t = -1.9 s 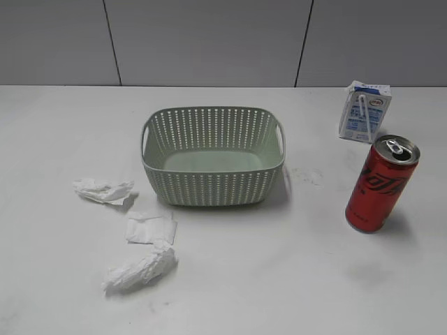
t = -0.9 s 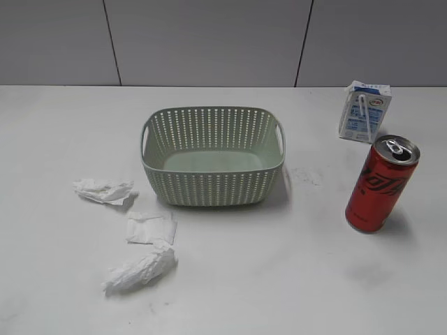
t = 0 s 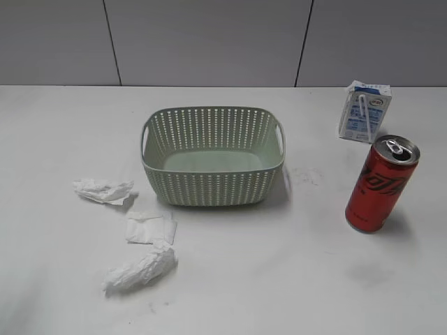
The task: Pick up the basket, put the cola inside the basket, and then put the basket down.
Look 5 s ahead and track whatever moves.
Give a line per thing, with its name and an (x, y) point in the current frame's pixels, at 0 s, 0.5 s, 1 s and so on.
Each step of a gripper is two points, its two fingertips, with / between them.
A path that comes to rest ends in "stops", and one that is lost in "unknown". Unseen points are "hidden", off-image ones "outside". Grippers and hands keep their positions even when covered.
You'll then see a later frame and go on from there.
green perforated basket: (213, 156) (213, 156) (213, 156) (213, 156) (213, 156) (213, 156) (215, 155) (220, 137) (235, 129) (230, 131) (221, 142)
robot's left gripper: outside outside (59, 93)/(98, 95) (131, 134)/(164, 138) (143, 154)/(162, 156) (144, 155)/(161, 156) (154, 155)/(154, 155) (152, 127)/(152, 127) (166, 127)/(166, 127) (158, 125)/(158, 125) (152, 134)/(152, 134)
robot's right gripper: outside outside outside outside outside outside outside outside outside (386, 125)/(436, 120) (364, 155)/(412, 151)

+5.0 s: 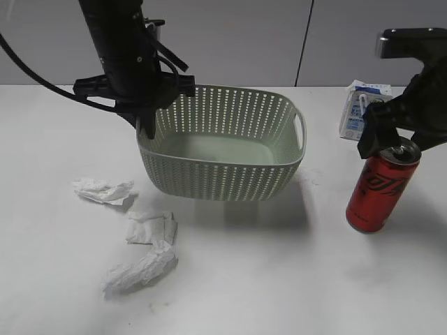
green perforated basket: (221, 142) (230, 137) (234, 132) (234, 133) (231, 138) (222, 141) (209, 135) (200, 129) (202, 136) (206, 145) (190, 148)
red cola can: (382, 184) (387, 182) (391, 66) (275, 66) (256, 124) (246, 126) (232, 121) (222, 115) (223, 124) (225, 132) (214, 135)
crumpled white tissue: (103, 191) (103, 191) (103, 191) (103, 191) (103, 191) (103, 191) (103, 191) (103, 191) (103, 191) (103, 191) (91, 189)
robot's left gripper: (152, 134)/(152, 134) (161, 133)/(161, 133) (165, 130)/(165, 130) (164, 131)/(164, 131) (161, 135)/(161, 135) (159, 136)/(159, 136) (137, 131)/(137, 131) (136, 140)/(136, 140) (143, 135)/(143, 135) (136, 150)/(160, 148) (72, 127)/(112, 127)
robot's right gripper: (364, 155)/(412, 151) (368, 169)/(402, 166) (376, 34)/(414, 34) (248, 46)/(283, 38) (235, 109)/(267, 98) (265, 64)/(307, 51) (404, 104)/outside outside outside outside outside

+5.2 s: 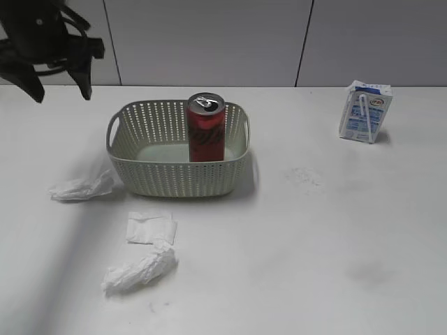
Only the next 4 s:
robot's left gripper: (40, 92)/(82, 92) outside/(25, 43) outside outside stops

